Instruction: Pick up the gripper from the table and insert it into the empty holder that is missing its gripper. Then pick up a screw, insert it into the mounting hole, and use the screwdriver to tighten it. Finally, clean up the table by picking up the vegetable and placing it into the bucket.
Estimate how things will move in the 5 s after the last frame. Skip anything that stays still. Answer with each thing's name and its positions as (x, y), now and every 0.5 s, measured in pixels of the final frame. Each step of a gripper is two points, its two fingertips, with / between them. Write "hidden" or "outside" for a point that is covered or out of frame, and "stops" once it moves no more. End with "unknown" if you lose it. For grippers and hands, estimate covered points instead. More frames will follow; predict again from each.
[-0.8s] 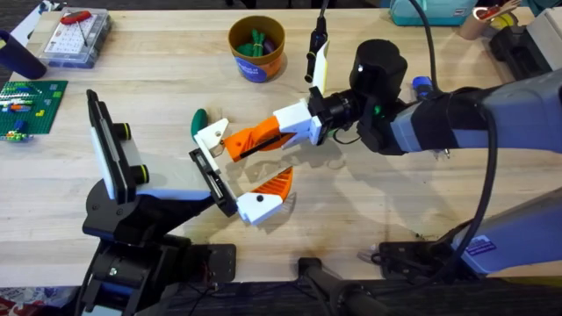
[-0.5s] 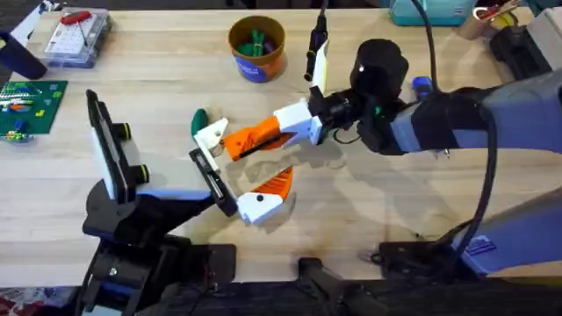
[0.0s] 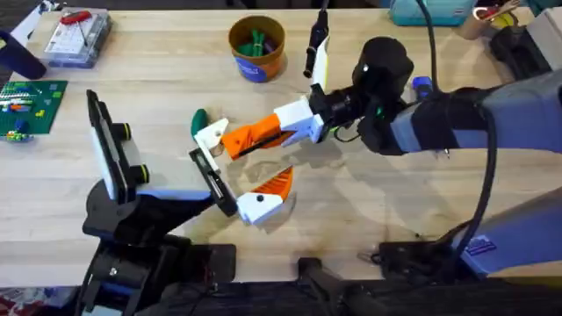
orange gripper finger with black pad: (250, 139) (251, 141) (249, 141) (244, 140) (238, 135) stops
right gripper: (238, 144)/(245, 149) (239, 147)/(246, 151) (236, 146)/(243, 151) (231, 145)/(239, 150) (224, 139)/(234, 145) (221, 137)/(232, 143) (220, 137)/(231, 142) (219, 137)/(231, 142) (218, 137)/(230, 142) (218, 137)/(229, 142) (220, 127)/(236, 151)

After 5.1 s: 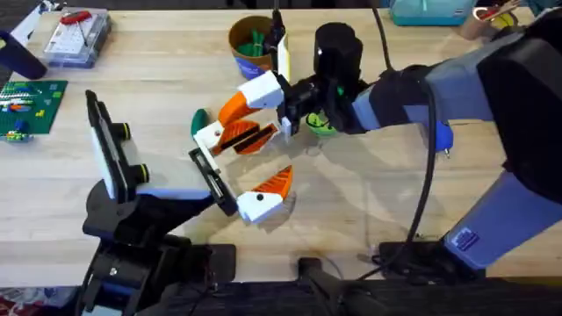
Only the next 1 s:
right gripper: (220, 125)/(237, 153) (263, 111)/(284, 132) (306, 97)/(331, 112)

